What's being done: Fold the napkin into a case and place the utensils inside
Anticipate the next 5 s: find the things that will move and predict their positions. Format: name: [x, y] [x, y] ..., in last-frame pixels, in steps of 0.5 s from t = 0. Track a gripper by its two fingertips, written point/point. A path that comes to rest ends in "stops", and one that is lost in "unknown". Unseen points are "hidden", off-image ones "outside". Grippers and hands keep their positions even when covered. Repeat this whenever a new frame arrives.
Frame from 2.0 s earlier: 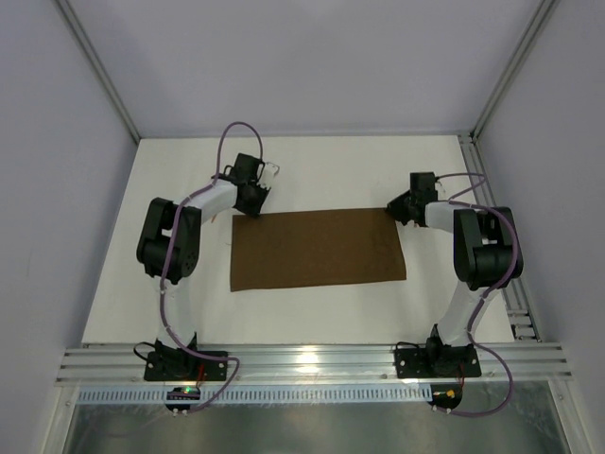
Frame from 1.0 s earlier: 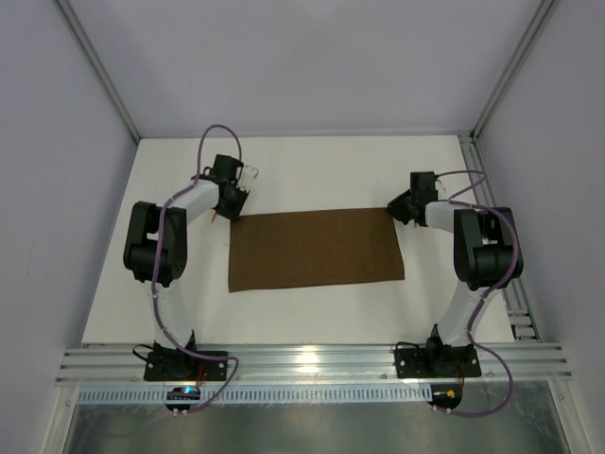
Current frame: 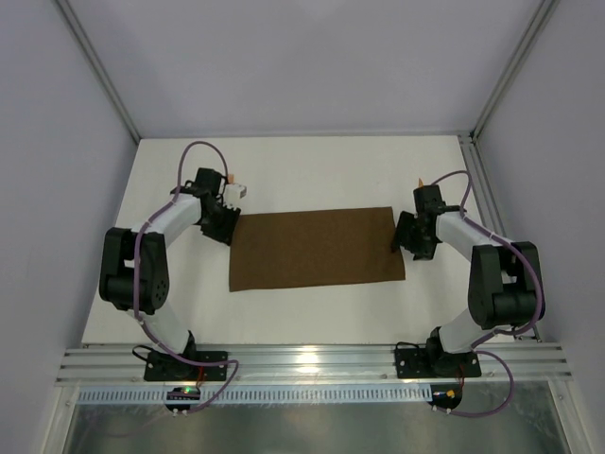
brown cloth napkin: [316, 249] [316, 249] [321, 249] [309, 250] [292, 252] [283, 253] [279, 254] stops
robot's left gripper: [224, 241]/[230, 244] [224, 242]/[231, 245] [228, 244]/[234, 246] [233, 243]/[239, 245] [238, 246]/[243, 247] [244, 247]/[245, 247] [244, 247]/[245, 247] [235, 245]/[239, 245] [231, 248]/[234, 248] [232, 249]/[234, 249] [226, 239]/[234, 242]
robot's right gripper: [393, 251]/[413, 258] [395, 257]/[397, 258] [403, 253]/[403, 253] [385, 236]/[385, 236] [282, 243]/[282, 243] [263, 251]/[263, 251] [250, 265]/[250, 265] [250, 256]/[250, 256] [248, 261]/[248, 261] [240, 268]/[248, 268] [241, 269]/[257, 263]

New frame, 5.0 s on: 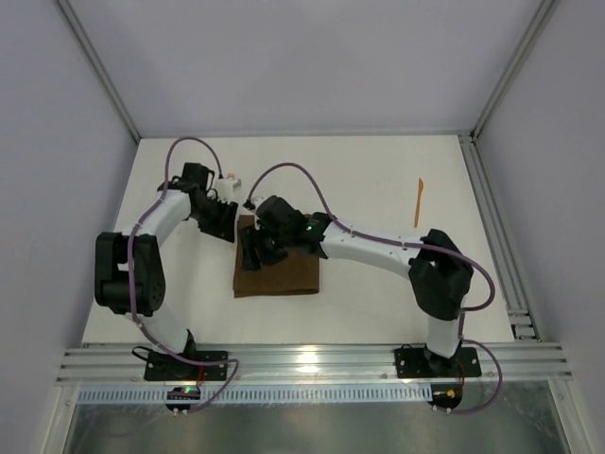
brown cloth napkin: [277, 255] [276, 256] [274, 259] [273, 274] [273, 274] [278, 281] [291, 271] stops
robot's left gripper: [226, 238]/[235, 241] [228, 257]/[239, 262] [235, 269]/[236, 269] [222, 243]/[235, 249] [214, 273]/[228, 278] [221, 275]/[221, 275] [256, 229]/[266, 236] [250, 226]/[262, 233] [259, 228]/[269, 234] [265, 230]/[269, 232] [264, 226]/[270, 229]
robot's right gripper: [244, 268]/[260, 262] [311, 225]/[327, 227] [312, 231]/[313, 231] [311, 281]/[329, 281] [292, 230]/[309, 225] [301, 255]/[301, 255] [320, 268]/[332, 269] [336, 238]/[347, 239] [333, 234]/[341, 234] [336, 234]/[336, 234] [336, 234]/[336, 234]

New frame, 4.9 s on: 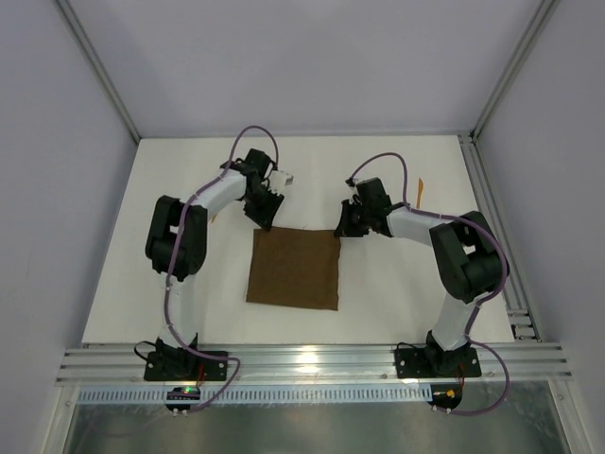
robot's left gripper: [264, 226]/[270, 229] [267, 227]/[267, 227] [265, 222]/[265, 222] [255, 227]/[255, 227] [254, 229]/[254, 229] [250, 231]/[250, 231] [244, 232]/[244, 232] [236, 224]/[245, 230] [256, 297]/[258, 302] [258, 300]/[260, 307] [266, 294]/[268, 302]
robot's right gripper: [336, 234]/[336, 234] [336, 234]/[336, 234] [337, 230]/[337, 230] [330, 223]/[330, 223] [327, 223]/[327, 223] [325, 222]/[335, 222] [334, 225]/[335, 225] [316, 228]/[316, 228] [316, 226]/[316, 226] [322, 215]/[322, 215] [312, 272]/[312, 272]

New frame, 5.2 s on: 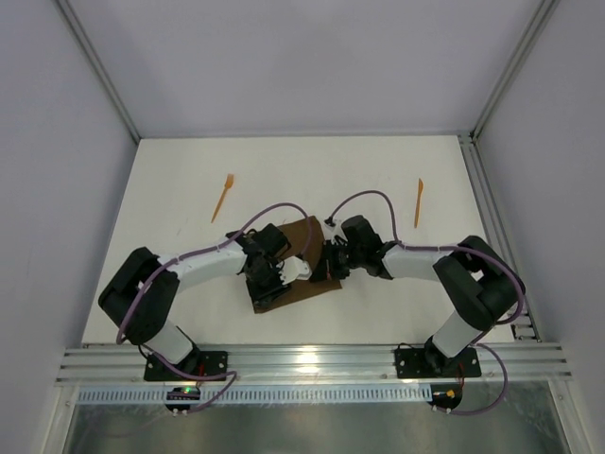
brown cloth napkin: [288, 265] [289, 265] [289, 265] [288, 266] [288, 265] [288, 264] [288, 264] [291, 265] [294, 273] stops
robot's left gripper: [265, 300]/[267, 307] [263, 300]/[265, 306] [263, 303]/[265, 310] [263, 307]/[263, 310] [263, 307]/[263, 309] [257, 299]/[259, 308] [229, 256]/[241, 265] [231, 244]/[243, 249] [234, 237]/[246, 242] [231, 241]/[243, 247] [228, 241]/[240, 247]
robot's right gripper: [311, 279]/[311, 279] [328, 281]/[328, 281] [331, 283]/[331, 283] [326, 291]/[326, 291] [338, 286]/[338, 286] [337, 262]/[342, 263] [316, 221]/[331, 223] [322, 228]/[322, 228] [342, 246]/[342, 246] [343, 238]/[362, 245] [274, 223]/[281, 217]

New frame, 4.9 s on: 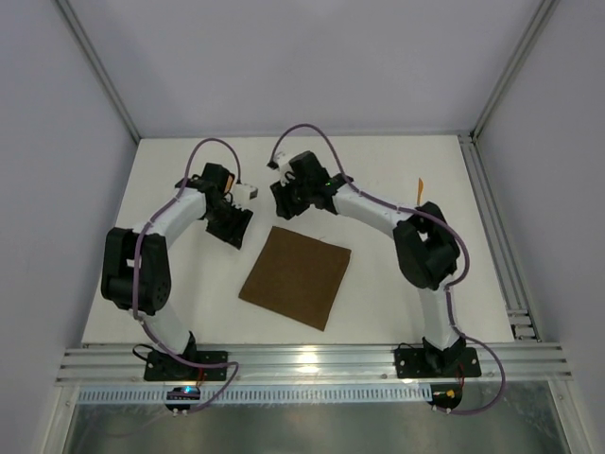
robot's left gripper: [228, 241]/[240, 247] [227, 242]/[239, 248] [228, 242]/[239, 248] [230, 243]/[241, 248] [253, 239]/[263, 243] [270, 236]/[277, 240] [279, 241]/[279, 241] [283, 242]/[283, 242] [282, 246]/[282, 246] [284, 244]/[284, 244] [270, 233]/[277, 237]
robot's right gripper: [280, 214]/[288, 208] [273, 233]/[280, 227] [274, 231]/[276, 229] [275, 232]/[275, 232] [281, 228]/[284, 227] [293, 227]/[296, 226] [297, 227]/[299, 227] [294, 229]/[300, 227] [287, 238]/[293, 236] [285, 246]/[286, 246] [293, 265]/[293, 265]

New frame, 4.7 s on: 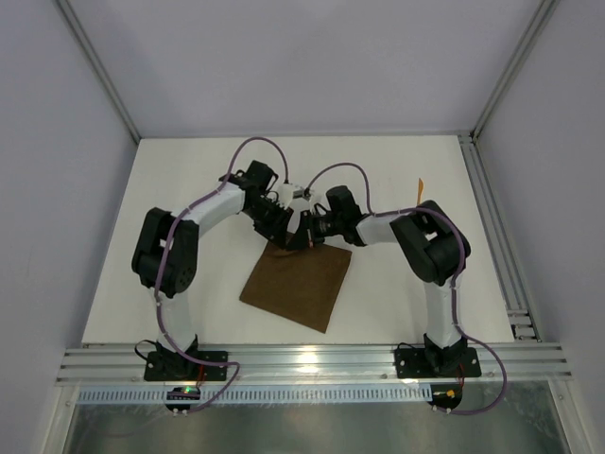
robot's left gripper: [281, 243]/[285, 246] [273, 249]/[277, 252] [270, 267]/[273, 269] [270, 266]/[273, 269] [270, 266]/[273, 269] [270, 264]/[273, 268] [254, 294]/[256, 299] [248, 299]/[250, 302] [251, 296]/[255, 303] [249, 292]/[253, 302] [250, 297]/[251, 299]
robot's right gripper: [287, 249]/[287, 249] [297, 277]/[297, 277] [309, 302]/[309, 302] [315, 311]/[315, 311] [315, 317]/[319, 312] [316, 318]/[321, 310] [326, 261]/[326, 261] [337, 255]/[337, 255] [348, 240]/[351, 240] [343, 252]/[350, 254] [344, 259]/[344, 259]

